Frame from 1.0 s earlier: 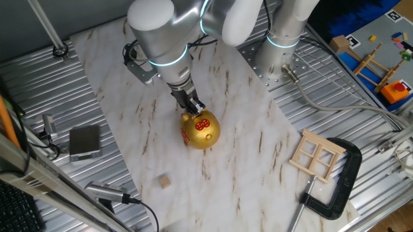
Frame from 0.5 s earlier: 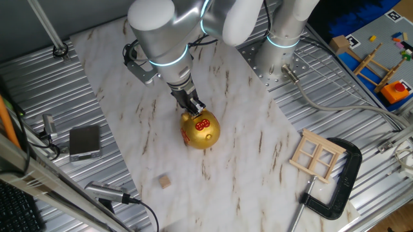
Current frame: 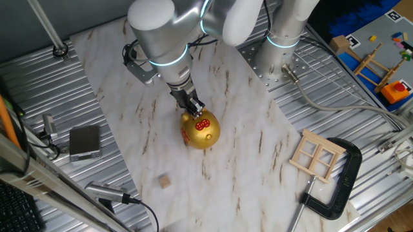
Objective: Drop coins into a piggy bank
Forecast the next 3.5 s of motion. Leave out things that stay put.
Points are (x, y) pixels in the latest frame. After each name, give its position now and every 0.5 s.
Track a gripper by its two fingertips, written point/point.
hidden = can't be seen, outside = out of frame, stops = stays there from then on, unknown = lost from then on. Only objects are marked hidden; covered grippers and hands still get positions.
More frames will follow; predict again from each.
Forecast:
small silver coin: (197, 115) (184, 117) (177, 118) (173, 114) (162, 107) (152, 99) (146, 95) (141, 92)
gripper: (195, 116)/(191, 113) (178, 119)/(178, 119) (172, 122)/(172, 122) (172, 122)/(172, 122) (165, 113)/(165, 113) (150, 100)/(150, 100) (151, 101)/(151, 101) (143, 96)/(143, 96)

